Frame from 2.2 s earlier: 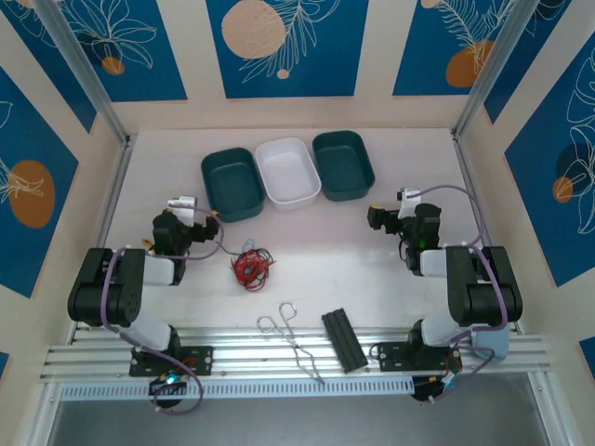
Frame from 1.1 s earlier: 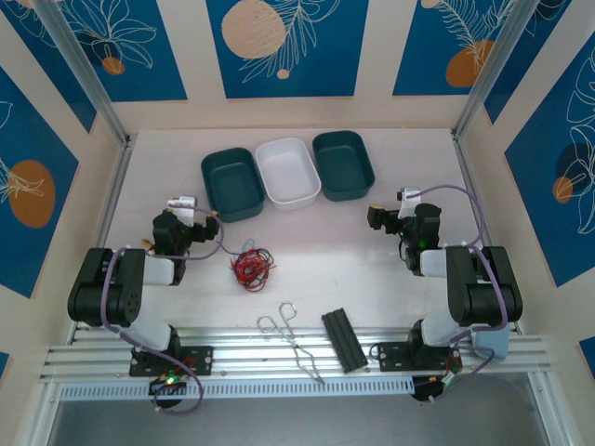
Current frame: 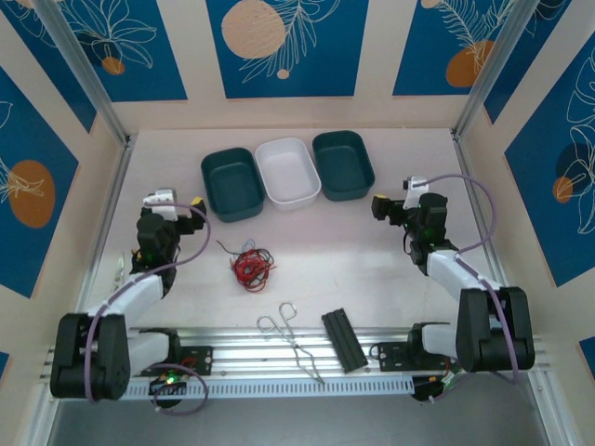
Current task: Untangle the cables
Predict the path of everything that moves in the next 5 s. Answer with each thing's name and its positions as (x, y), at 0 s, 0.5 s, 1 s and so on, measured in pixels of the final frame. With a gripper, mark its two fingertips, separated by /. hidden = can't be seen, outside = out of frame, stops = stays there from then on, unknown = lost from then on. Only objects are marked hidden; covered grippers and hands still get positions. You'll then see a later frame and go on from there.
red cable: (250, 269) (250, 269) (256, 271) (273, 262) (293, 247) stops
red cable: (250, 270) (250, 270) (256, 273) (274, 264) (294, 250) stops
red cable: (253, 272) (253, 272) (258, 274) (275, 267) (295, 254) (296, 254) (296, 254) stops
black cables: (252, 264) (252, 264) (258, 266) (276, 264) (296, 258) stops
blue cable: (252, 258) (252, 258) (258, 259) (276, 252) (297, 240) stops
robot's left gripper: (161, 202)/(195, 199) (185, 232)/(214, 222) (221, 264)/(248, 256) (261, 255)/(268, 254) (281, 236)/(291, 235) (266, 234)/(280, 233) (270, 242)/(282, 243) (274, 244)/(282, 245) (275, 246)/(281, 246) stops
robot's right gripper: (380, 197)/(411, 196) (355, 204)/(389, 204) (331, 221)/(363, 224) (325, 223)/(351, 228) (323, 236)/(338, 241) (311, 247)/(321, 251) (306, 245)/(319, 250) (300, 238)/(312, 243) (300, 247)/(311, 249) (309, 244)/(309, 244) (307, 232)/(307, 232)

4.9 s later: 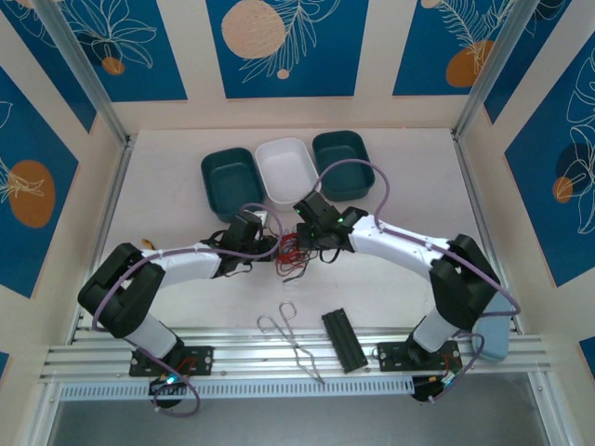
red cable: (292, 249) (296, 240) (300, 231) (303, 219) (307, 204) (310, 200) (319, 190) (326, 153) (356, 104) (353, 102) (348, 106)
red cable: (291, 254) (296, 252) (302, 251) (302, 251) (298, 252) (300, 254) (303, 258) (307, 264) (306, 264) (304, 258) (303, 255)
red cable: (291, 257) (297, 256) (303, 254) (303, 255) (298, 256) (301, 259) (306, 263) (311, 269) stops
blue cable: (296, 242) (303, 243) (311, 244) (313, 242) (311, 237) (312, 240) (314, 244) (316, 249) stops
robot's left gripper: (272, 247)/(277, 247) (272, 248)/(276, 247) (271, 248)/(275, 248) (270, 248)/(274, 247) (265, 229)/(283, 231) (292, 217)/(314, 225) (306, 230)/(318, 234) (307, 238)/(318, 242) (297, 239)/(320, 246) (274, 220)/(302, 227) (261, 220)/(292, 227)
robot's right gripper: (308, 238)/(308, 238) (313, 211)/(313, 211) (313, 184)/(313, 184) (318, 161)/(318, 161) (322, 153)/(322, 153) (323, 153)/(323, 153) (343, 131)/(343, 131) (360, 90)/(360, 90) (408, 41)/(408, 41) (404, 36)/(404, 36) (378, 38)/(378, 38)

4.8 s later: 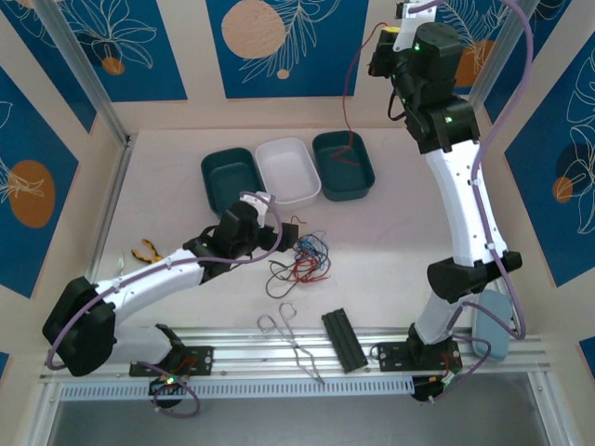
red cable: (351, 101) (344, 113) (347, 144) (341, 156) (342, 163) (342, 168) stops
robot's left gripper: (264, 220)/(294, 227) (256, 220)/(287, 228) (254, 222)/(285, 229) (254, 223)/(285, 231) (256, 226)/(286, 234) (256, 229)/(287, 237) (257, 229)/(287, 236) (258, 228)/(289, 235) (267, 227)/(291, 230) (280, 230)/(293, 230) (291, 218)/(292, 219)
robot's right gripper: (390, 32)/(391, 32) (369, 52)/(370, 52) (370, 79)/(371, 79) (365, 108)/(365, 108) (374, 141)/(374, 141) (365, 149)/(365, 149) (358, 163)/(359, 163) (354, 159)/(372, 160) (348, 176)/(372, 179) (336, 201)/(363, 209) (335, 201)/(360, 209)

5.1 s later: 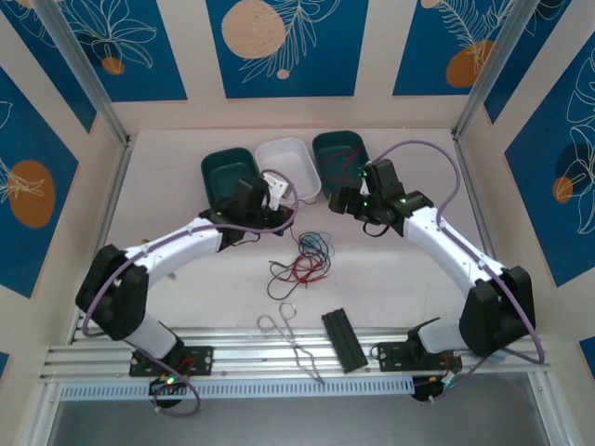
red cable: (302, 247) (302, 236) (300, 237) (298, 238) (298, 240) (298, 241) (303, 242) (301, 235) (302, 227) (308, 212) (317, 191)
red cable: (310, 269) (308, 266) (303, 263) (298, 261) (298, 261) (298, 261) (301, 264) (304, 264) (300, 262) (302, 261) (308, 260)
blue cable: (317, 247) (317, 244) (313, 242) (309, 239) (309, 242) (311, 242) (316, 244) (319, 240) (315, 234) stops
robot's left gripper: (292, 215)/(293, 215) (296, 200)/(296, 201) (298, 190)/(299, 190) (300, 204)/(300, 205) (305, 215)/(305, 215) (305, 209)/(307, 222) (285, 214)/(295, 233) (303, 206)/(315, 228) (310, 207)/(321, 221) (310, 224)/(322, 235) (309, 232)/(318, 239)
robot's right gripper: (336, 203)/(359, 209) (326, 202)/(345, 199) (319, 206)/(335, 200) (319, 204)/(335, 192) (312, 217)/(324, 203) (315, 213)/(315, 212) (321, 199)/(321, 198) (315, 185)/(315, 185) (314, 179)/(314, 179) (325, 150)/(326, 149) (343, 118)/(343, 118)

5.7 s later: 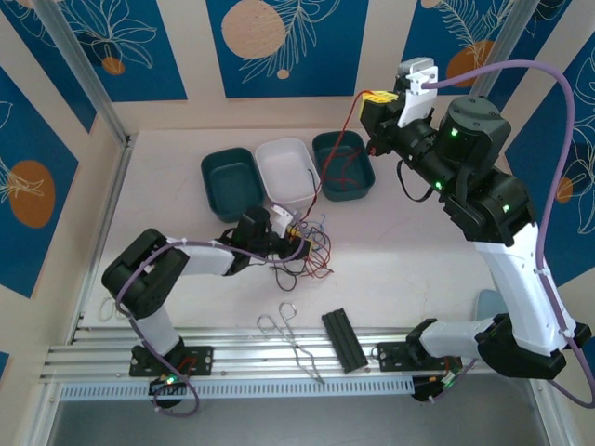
red cable: (330, 163) (346, 156) (365, 140) (369, 132) (374, 133) (380, 123) (400, 115) (423, 105) (394, 103) (369, 107) (366, 120)
red cable: (316, 259) (316, 260) (317, 261) (316, 261) (316, 261) (314, 263) (311, 266) (308, 269) stops
black cables: (297, 256) (299, 258) (300, 260) (298, 262) (297, 263) (294, 264) stops
blue cable: (310, 235) (308, 236) (306, 238) (305, 238) (305, 238) (305, 237) (303, 239) (301, 242) stops
robot's left gripper: (303, 238)/(312, 245) (298, 241)/(310, 249) (296, 247)/(303, 252) (292, 239)/(306, 249) (304, 221)/(317, 235) (309, 235)/(311, 237) (296, 257)/(297, 258) (293, 257)/(297, 262) (288, 233)/(305, 253) (267, 209)/(293, 230) (251, 208)/(281, 226)
robot's right gripper: (367, 96)/(367, 96) (394, 72)/(395, 72) (419, 44)/(420, 44) (425, 34)/(426, 34) (426, 35)/(427, 35) (439, 33)/(439, 33) (483, 21)/(484, 20) (473, 10)/(474, 10) (438, 16)/(438, 16) (404, 22)/(405, 22) (388, 39)/(388, 39)

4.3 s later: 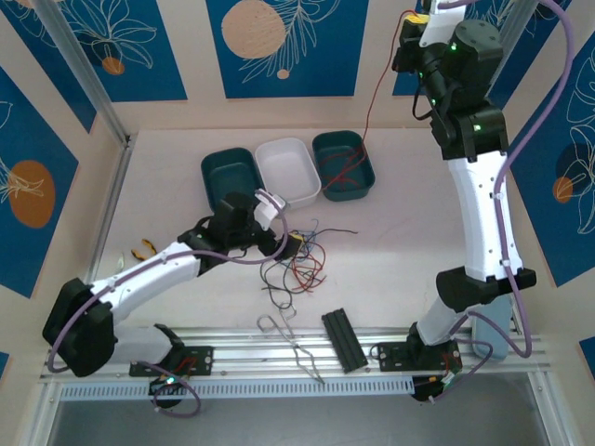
red cable: (370, 105) (368, 110) (363, 136) (347, 149) (340, 157) (343, 166) (345, 171) (345, 170) (345, 169) (346, 165) (347, 163)
robot's left gripper: (278, 217)/(300, 239) (256, 207)/(284, 226) (249, 208)/(279, 224) (247, 208)/(278, 221) (250, 213)/(281, 224) stops
robot's right gripper: (414, 19)/(414, 19) (394, 29)/(394, 29) (379, 61)/(379, 61) (359, 79)/(359, 79) (359, 104)/(359, 104) (358, 142)/(359, 142) (352, 155)/(352, 155) (345, 165)/(347, 165) (339, 164)/(356, 164) (348, 132)/(368, 132) (352, 127)/(369, 126)

